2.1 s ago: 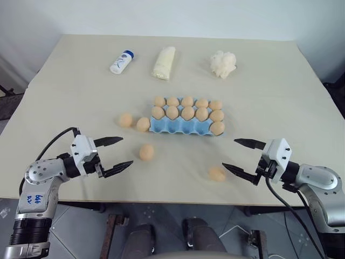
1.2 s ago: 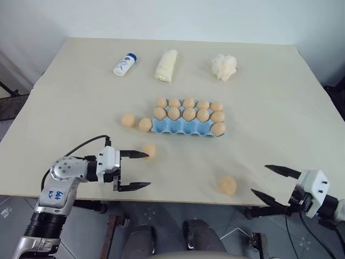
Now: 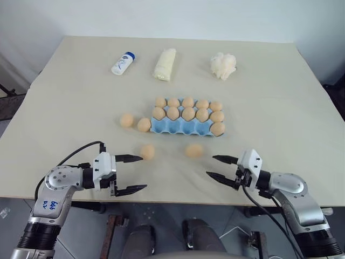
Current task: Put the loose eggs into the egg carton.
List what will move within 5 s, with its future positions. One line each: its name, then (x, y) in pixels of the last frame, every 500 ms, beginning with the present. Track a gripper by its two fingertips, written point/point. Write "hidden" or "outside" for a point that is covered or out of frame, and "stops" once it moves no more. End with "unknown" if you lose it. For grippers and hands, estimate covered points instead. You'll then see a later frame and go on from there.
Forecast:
brown egg: (194, 151) (193, 146) (192, 149) (197, 134) (201, 123) (205, 127) (202, 126) (206, 127) stops
brown egg: (147, 152) (147, 152) (146, 152) (146, 152) (146, 152) (148, 152) (147, 151) (151, 150) (163, 145) (189, 120) (192, 125)
brown egg: (127, 120) (126, 120) (125, 120) (125, 120) (125, 120) (127, 120) (127, 120) (130, 118) stops
brown egg: (144, 125) (143, 124) (143, 124) (143, 124) (143, 124) (145, 124) (144, 124) (148, 123) stops
left gripper: (143, 159)/(147, 185) (139, 155)/(145, 181) (135, 153)/(143, 177) (136, 152)/(144, 176) (135, 151)/(144, 174) (126, 147)/(136, 169) (108, 145)/(121, 164) (150, 136)/(159, 154) (170, 136)/(177, 147) (195, 112)/(202, 122) (179, 115)/(189, 133)
right gripper: (212, 156)/(206, 172) (199, 143)/(191, 164) (185, 140)/(178, 161) (189, 125)/(182, 142) (194, 114)/(187, 128) (205, 118)/(195, 141) (224, 146)/(216, 172) (224, 148)/(216, 173) (226, 148)/(216, 173) (229, 147)/(217, 171) (229, 147)/(217, 170)

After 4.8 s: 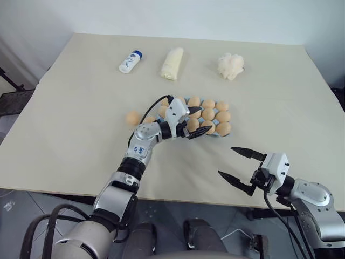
brown egg: (133, 118) (133, 118) (136, 117) (135, 116) (139, 110) (156, 109) (165, 118) (172, 122) (178, 122) (184, 122) (183, 122)
left gripper: (202, 108)/(212, 126) (151, 120)/(162, 137) (124, 109)/(141, 120) (123, 106)/(141, 112) (139, 101)/(150, 107) (158, 99)/(167, 108) (164, 105)/(175, 119) (168, 108)/(179, 122) (173, 104)/(183, 119) (178, 101)/(188, 117) (124, 121)/(136, 138)
right gripper: (231, 148)/(218, 171) (226, 145)/(214, 169) (219, 141)/(209, 166) (218, 140)/(207, 164) (219, 141)/(208, 165) (221, 142)/(208, 165) (222, 141)/(209, 164) (222, 140)/(209, 162) (222, 138)/(208, 161) stops

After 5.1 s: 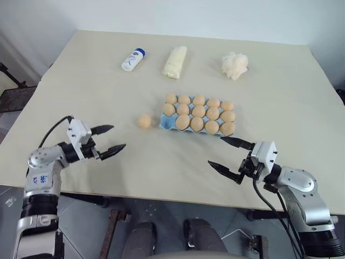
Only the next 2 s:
brown egg: (144, 121) (144, 121) (143, 120) (157, 115) (167, 121)
left gripper: (114, 126)/(126, 144) (130, 114)/(144, 129) (146, 112)/(156, 122) (162, 107)/(168, 116) (167, 104)/(179, 122)
right gripper: (220, 138)/(208, 161) (231, 135)/(217, 155) stops

